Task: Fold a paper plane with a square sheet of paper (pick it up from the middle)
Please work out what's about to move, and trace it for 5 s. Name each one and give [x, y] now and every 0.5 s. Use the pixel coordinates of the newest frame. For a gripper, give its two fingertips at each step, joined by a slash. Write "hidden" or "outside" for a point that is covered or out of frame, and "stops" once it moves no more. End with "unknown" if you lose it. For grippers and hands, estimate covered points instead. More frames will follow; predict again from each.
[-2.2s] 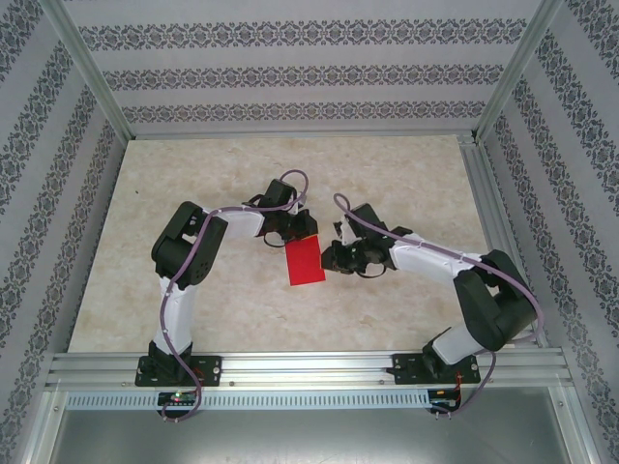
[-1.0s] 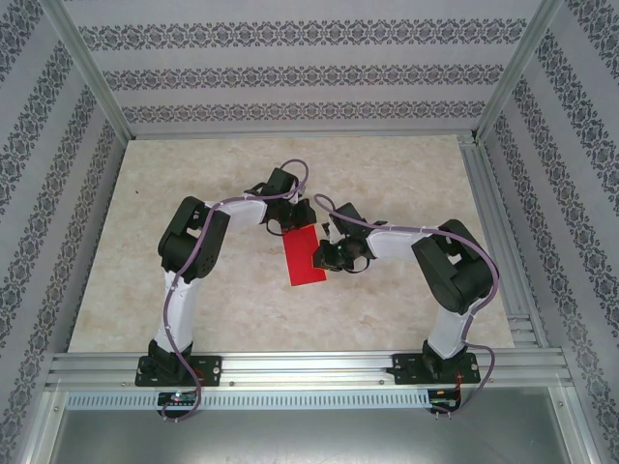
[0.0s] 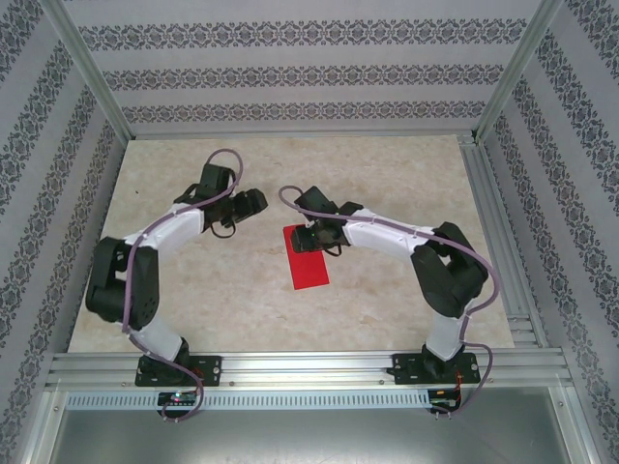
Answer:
red folded paper: [306, 256] [301, 250] [296, 245] [295, 244] [295, 244] [283, 247] stops
robot's left gripper: [244, 215]/[263, 205] [227, 242]/[251, 228] [227, 247]/[251, 234] [228, 249]/[251, 235] [229, 255]/[252, 239] [229, 264]/[253, 249] [236, 268]/[258, 256] [251, 260]/[272, 251] [257, 260]/[279, 250] [262, 262]/[284, 252] [265, 260]/[286, 251]
robot's right gripper: [297, 246]/[312, 244] [297, 253]/[311, 249] [288, 231]/[301, 232] [300, 252]/[319, 252] [297, 254]/[319, 255] [272, 264]/[289, 273] [277, 238]/[290, 241] [288, 228]/[300, 229] stops

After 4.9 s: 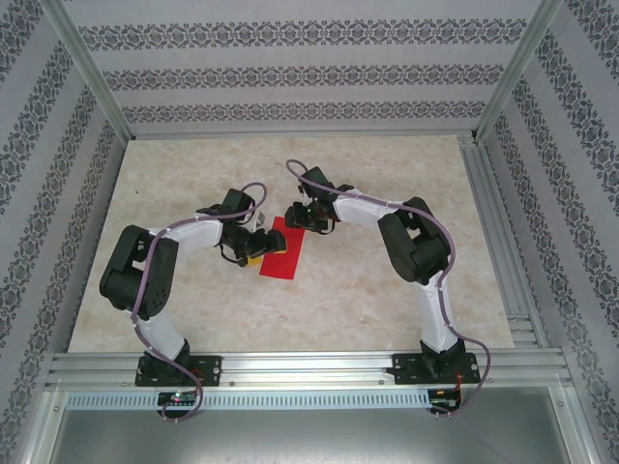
robot's left gripper: [263, 262]/[285, 252] [271, 255]/[288, 247] [273, 241]/[291, 236] [266, 248]/[287, 242] [268, 255]/[285, 250] [269, 263]/[273, 262] [268, 263]/[271, 262] [272, 262]/[282, 258] [281, 255]/[295, 248] [281, 256]/[293, 250] [280, 256]/[289, 251]
robot's right gripper: [288, 226]/[300, 228] [288, 226]/[300, 228] [289, 226]/[300, 228] [289, 226]/[300, 228] [289, 226]/[300, 228] [290, 229]/[300, 231] [287, 235]/[295, 236] [289, 241]/[296, 242] [290, 241]/[297, 242] [293, 237]/[302, 239] [295, 246]/[303, 248]

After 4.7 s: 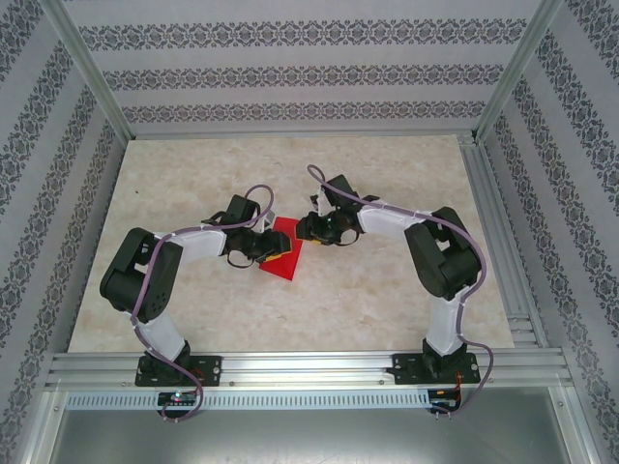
robot's right gripper: [296, 238]/[305, 241] [292, 248]/[300, 250] [294, 251]/[296, 251] [294, 252]/[295, 252] [294, 251]/[296, 251] [294, 253]/[296, 253] [294, 254]/[296, 254] [294, 254]/[296, 254] [294, 254]/[296, 255] [294, 254]/[296, 255] [296, 245]/[301, 245]

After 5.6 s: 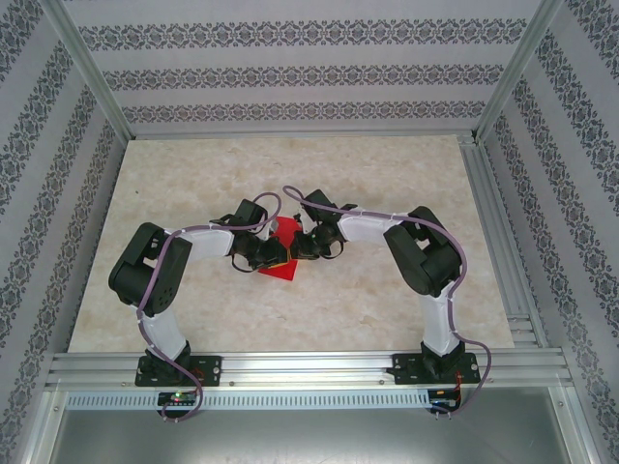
robot's left gripper: [284, 264]/[287, 263] [283, 254]/[287, 253] [279, 256]/[284, 254] [277, 252]/[281, 250] [273, 247]/[278, 246] [271, 249]/[275, 248] [274, 246]/[279, 244] [274, 253]/[277, 252] stops
robot's right gripper: [292, 259]/[294, 259] [294, 259]/[296, 259] [294, 259]/[296, 259] [294, 259]/[296, 259] [294, 259]/[296, 259] [294, 259]/[296, 259] [294, 259]/[296, 259] [294, 258]/[296, 258] [287, 256]/[291, 256] [283, 272]/[286, 272] [288, 275]/[291, 275]

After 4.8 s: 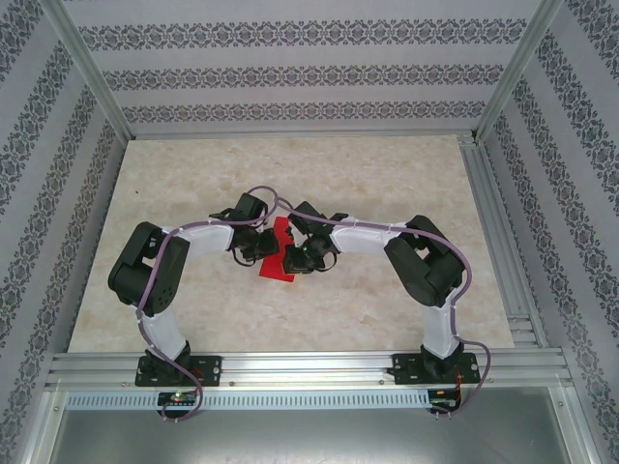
robot's right gripper: [286, 274]/[289, 274] [289, 276]/[292, 276] [282, 270]/[285, 270] [283, 275]/[286, 275] [286, 278]/[289, 278] [293, 284]/[297, 284] [281, 266]/[284, 266] [281, 269]/[285, 268] [289, 282]/[292, 281] stops

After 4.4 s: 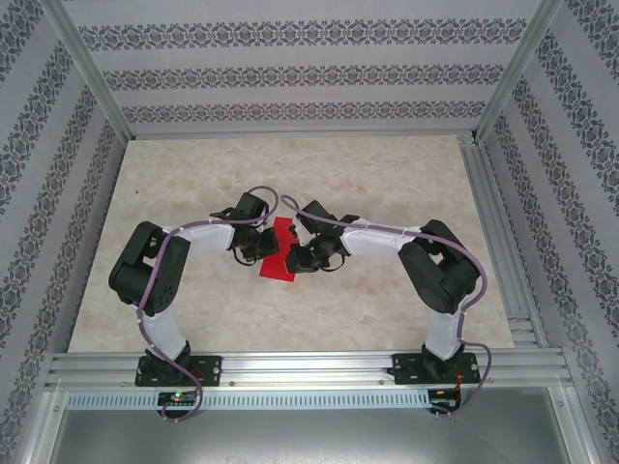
robot's left gripper: [274, 254]/[276, 253] [275, 253]/[278, 252] [284, 263]/[286, 262] [282, 262]/[284, 261] [279, 258]/[280, 257] [274, 247]/[276, 246] [256, 231]/[261, 229] [251, 254]/[267, 245] [268, 256]/[281, 247] [276, 258]/[286, 251] [281, 253]/[287, 248]
robot's right gripper: [288, 272]/[291, 272] [288, 278]/[290, 278] [289, 278]/[290, 278] [289, 278]/[290, 278] [289, 278]/[290, 278] [289, 278]/[291, 278] [287, 276]/[292, 276] [284, 239]/[292, 239] [291, 250]/[296, 251] stops

